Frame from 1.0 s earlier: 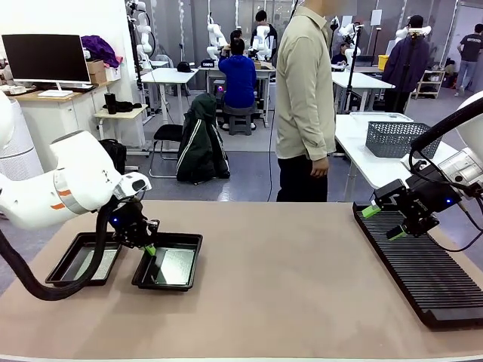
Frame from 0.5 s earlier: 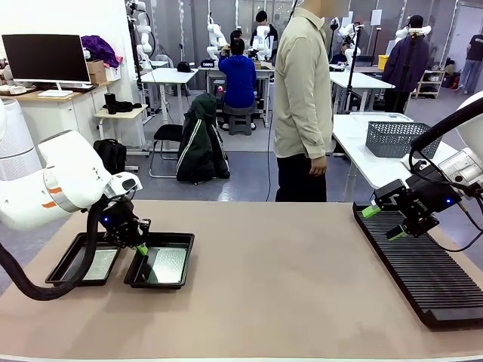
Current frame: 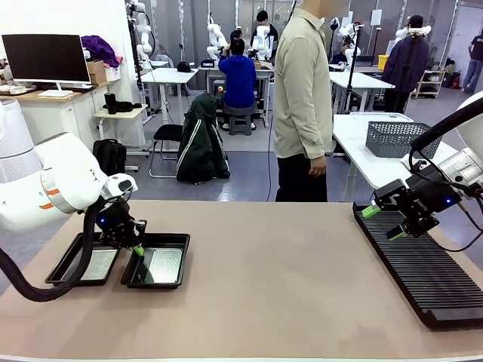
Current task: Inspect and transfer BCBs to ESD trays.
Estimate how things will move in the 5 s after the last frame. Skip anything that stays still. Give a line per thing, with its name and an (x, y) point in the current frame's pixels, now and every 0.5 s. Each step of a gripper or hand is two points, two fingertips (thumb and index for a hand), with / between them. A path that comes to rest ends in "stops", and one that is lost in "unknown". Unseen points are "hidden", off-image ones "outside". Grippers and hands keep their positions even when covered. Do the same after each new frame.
human hand: (325, 173)/(318, 176) (325, 173)/(318, 176) (324, 173)/(317, 176) (324, 173)/(317, 176) (324, 173)/(317, 176) (324, 173)/(317, 176) (323, 173)/(316, 176) (324, 174)/(317, 177) (325, 176)/(318, 179) (326, 179)/(318, 182) (326, 185)/(318, 189)
robot's left gripper: (140, 254)/(139, 254) (140, 256)/(139, 257) (141, 257)/(140, 257) (145, 256)/(136, 258) (149, 251)/(130, 256) (149, 244)/(121, 249) (150, 235)/(118, 239) (142, 227)/(109, 229) (138, 226)/(103, 226) stops

